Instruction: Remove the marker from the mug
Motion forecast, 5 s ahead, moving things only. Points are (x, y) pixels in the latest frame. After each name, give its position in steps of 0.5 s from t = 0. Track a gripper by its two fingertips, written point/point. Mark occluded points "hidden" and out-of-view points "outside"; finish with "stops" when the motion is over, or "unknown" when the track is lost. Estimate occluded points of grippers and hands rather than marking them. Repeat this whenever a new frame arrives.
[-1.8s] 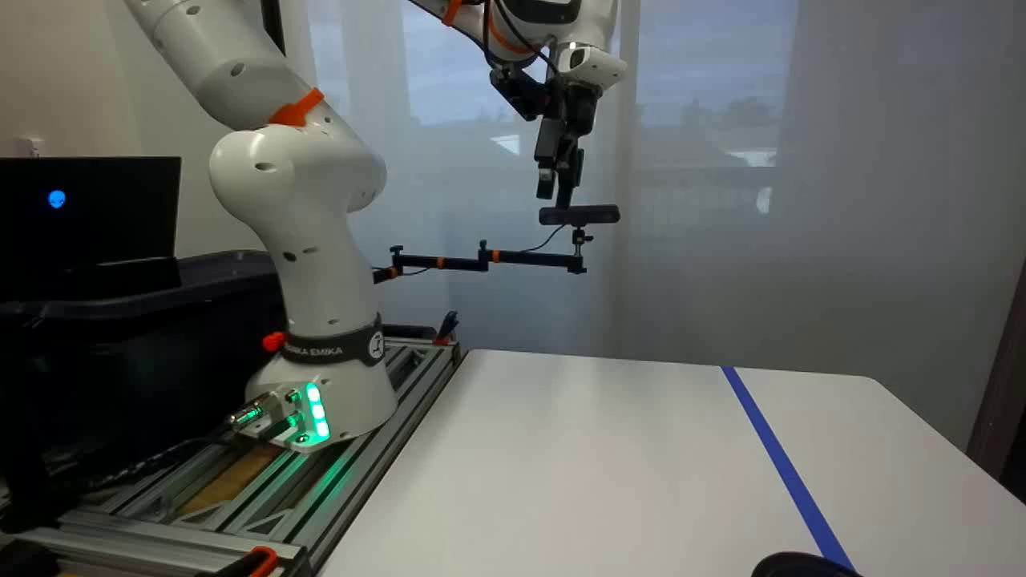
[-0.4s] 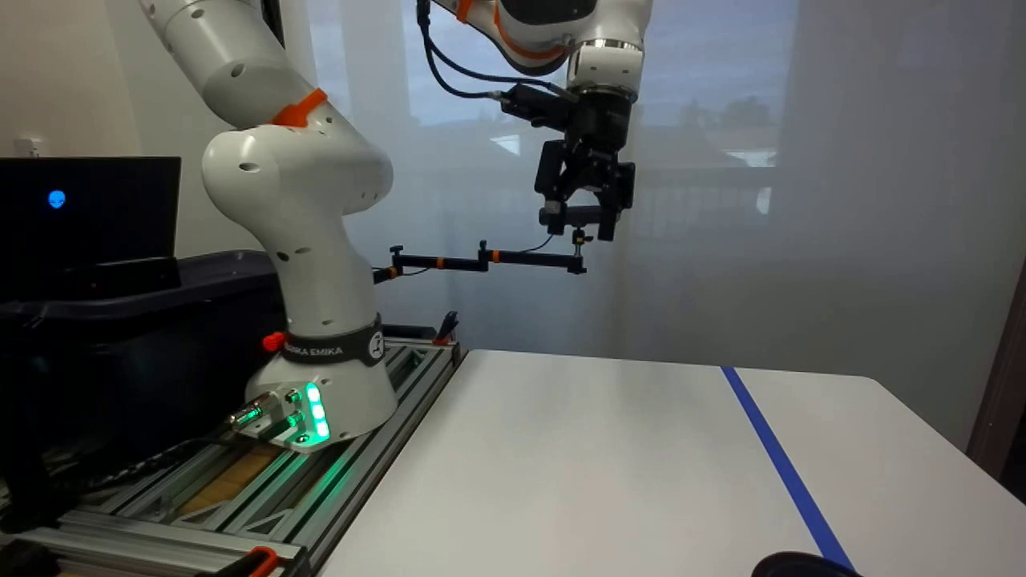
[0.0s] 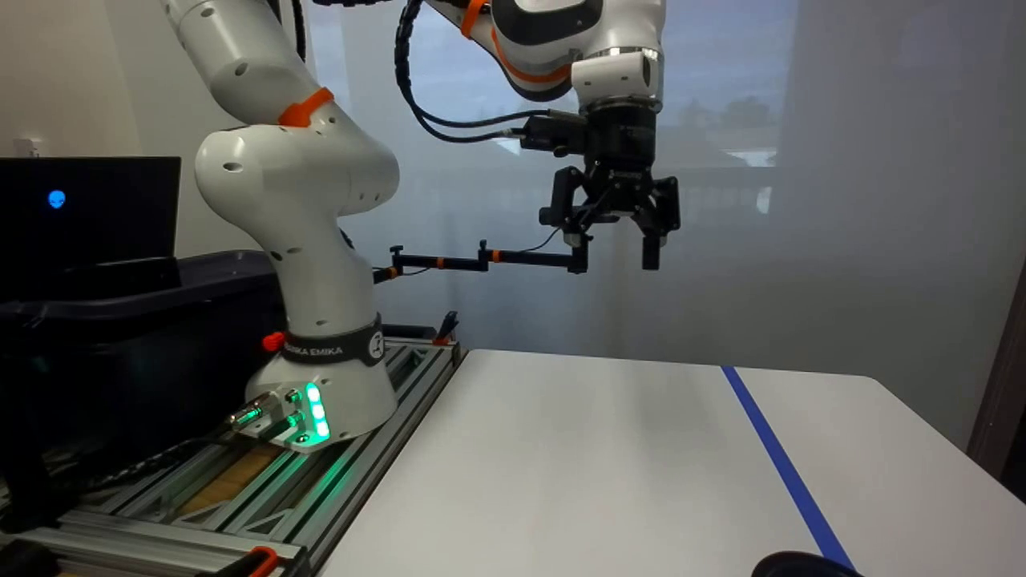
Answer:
gripper: (583, 271)/(648, 271) (597, 311)/(680, 311) (604, 316)/(694, 318) (616, 360)/(723, 373) (672, 448)/(806, 482) (706, 495)/(859, 543) (734, 514)/(905, 566) (782, 555)/outside outside outside outside

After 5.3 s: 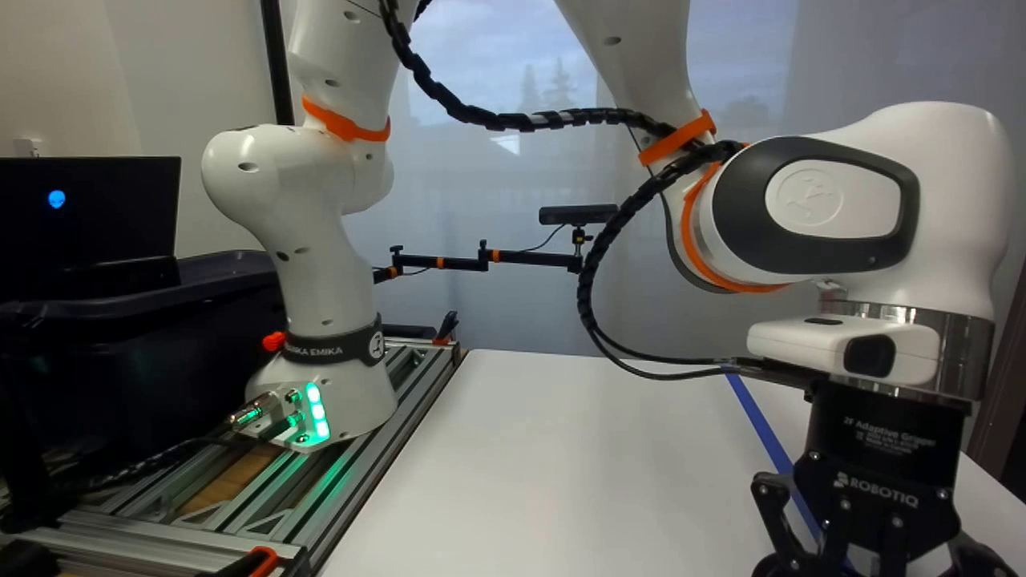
white marker with red cap: hidden hidden hidden (803, 433) (746, 496) (714, 551) (713, 567) stops
dark mug: (805, 571) (814, 569) (823, 567) (829, 566) stops
gripper: outside outside (884, 423)/(917, 422) (782, 431)/(805, 432) (728, 488)/(749, 491) (702, 555)/(724, 560) outside (688, 538)/(792, 541) (740, 479)/(826, 448) (725, 382)/(773, 342) (701, 339)/(740, 299)

